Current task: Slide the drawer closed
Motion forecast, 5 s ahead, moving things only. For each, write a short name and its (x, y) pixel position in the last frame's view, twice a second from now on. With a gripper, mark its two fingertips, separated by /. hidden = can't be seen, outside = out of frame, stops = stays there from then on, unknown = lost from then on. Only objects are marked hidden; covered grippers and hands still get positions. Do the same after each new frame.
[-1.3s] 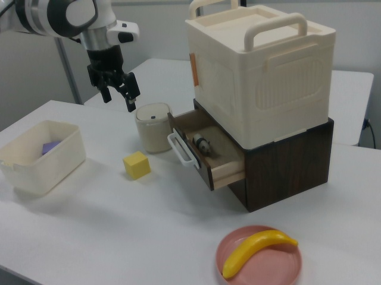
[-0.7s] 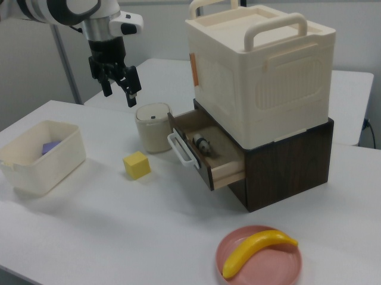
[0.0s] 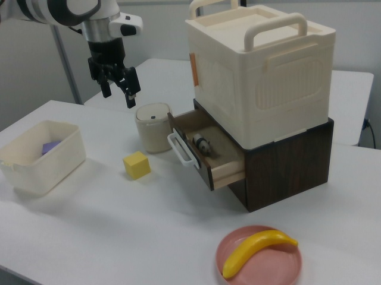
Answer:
wooden drawer with white handle: (213, 145) (213, 145) (213, 145) (213, 145) (213, 145) (213, 145) (218, 144) (227, 141) (237, 138) (241, 137) (242, 137)
gripper: (133, 107)/(110, 98) (132, 107)/(111, 99) (127, 118)/(126, 117) (140, 146)/(139, 146) (157, 151)/(156, 150) (165, 149)/(165, 148) (172, 146)/(171, 146) (186, 147)/(185, 146) (197, 146)/(196, 145) (202, 143)/(201, 142) (202, 143)/(201, 142)

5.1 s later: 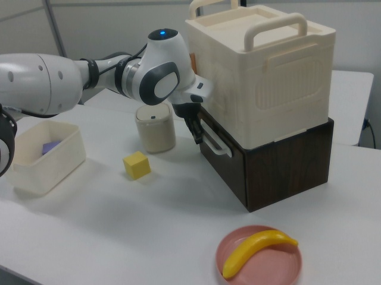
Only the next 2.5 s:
gripper: (201, 143)/(201, 142) (167, 145)/(165, 145) (129, 117)/(113, 115) (135, 107)/(112, 104) (134, 108)/(110, 104) (126, 108)/(103, 102)

